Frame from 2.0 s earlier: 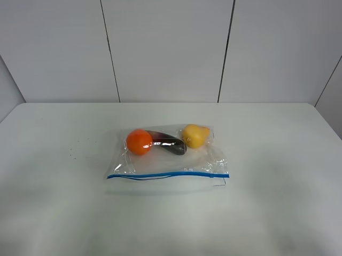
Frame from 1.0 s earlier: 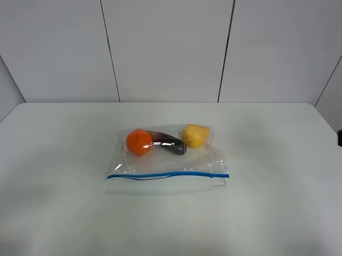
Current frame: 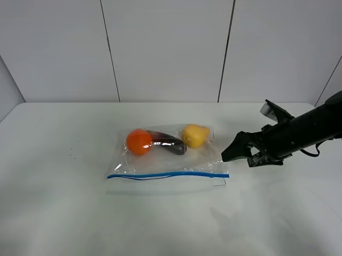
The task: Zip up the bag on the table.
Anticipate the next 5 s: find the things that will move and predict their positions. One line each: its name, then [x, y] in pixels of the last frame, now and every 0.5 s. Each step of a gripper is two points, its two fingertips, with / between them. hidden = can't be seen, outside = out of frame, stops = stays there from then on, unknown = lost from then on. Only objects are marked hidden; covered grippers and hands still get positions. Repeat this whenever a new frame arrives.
clear zip bag with blue seal and produce: [168, 153] [168, 153] [168, 153] [168, 153] [168, 153] [168, 151] [167, 149] [166, 145] [165, 137] [161, 134] [160, 134]
right gripper: [222, 159]/[249, 165] [221, 157]/[242, 165] [220, 155]/[235, 166] [216, 156]/[227, 169] [213, 158]/[223, 169] [214, 161]/[221, 169] [216, 164]/[219, 168] [215, 159]/[216, 163] [215, 145]/[216, 148] [204, 136]/[206, 140] [200, 129]/[201, 133]

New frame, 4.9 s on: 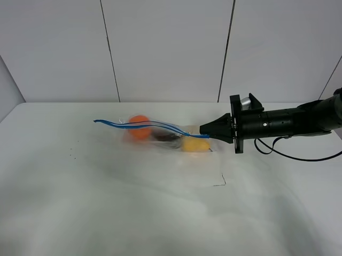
left gripper: outside outside outside outside outside [72, 67]/[84, 108] [128, 89]/[136, 124] [158, 102]/[163, 133] [173, 109]/[176, 139] [189, 116]/[190, 144] [191, 119]/[192, 142]

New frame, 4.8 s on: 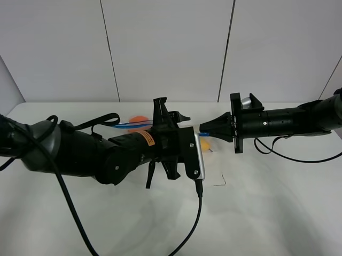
left gripper: [191, 118]/[192, 143] [191, 121]/[191, 139] [189, 130]/[190, 134] [187, 130]/[188, 133] [171, 128]/[172, 130] [147, 122]/[148, 125] [130, 117]/[131, 120] [117, 115]/[117, 118] [111, 115]/[111, 117] [109, 115]/[109, 117] [108, 115]/[108, 118]

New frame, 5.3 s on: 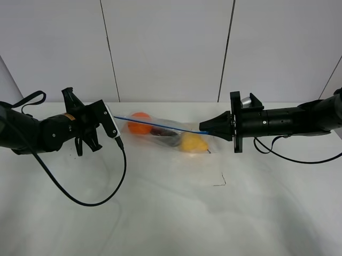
left gripper: [107, 115]/[107, 118] [97, 117]/[97, 124] [84, 117]/[89, 128] [81, 116]/[89, 128] [81, 117]/[88, 128] [80, 122]/[85, 133] [44, 138]/[71, 138] [36, 128]/[65, 127] [22, 144]/[54, 144] [0, 182]/[24, 185] [0, 231]/[1, 230]

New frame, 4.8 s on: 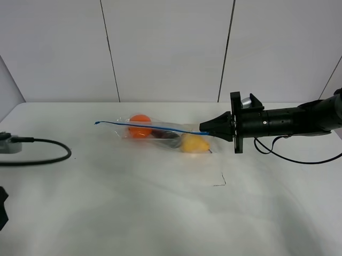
clear zip bag with blue seal and produce: [161, 134] [161, 134] [161, 134] [159, 145] [157, 156] stops
right gripper: [200, 126]/[201, 131] [200, 126]/[201, 131] [200, 126]/[201, 131] [204, 126]/[214, 136] [208, 125]/[227, 142] [228, 130]/[255, 142] [254, 137]/[287, 140] [284, 168]/[327, 165] [311, 206]/[337, 205] [328, 229]/[341, 229] outside

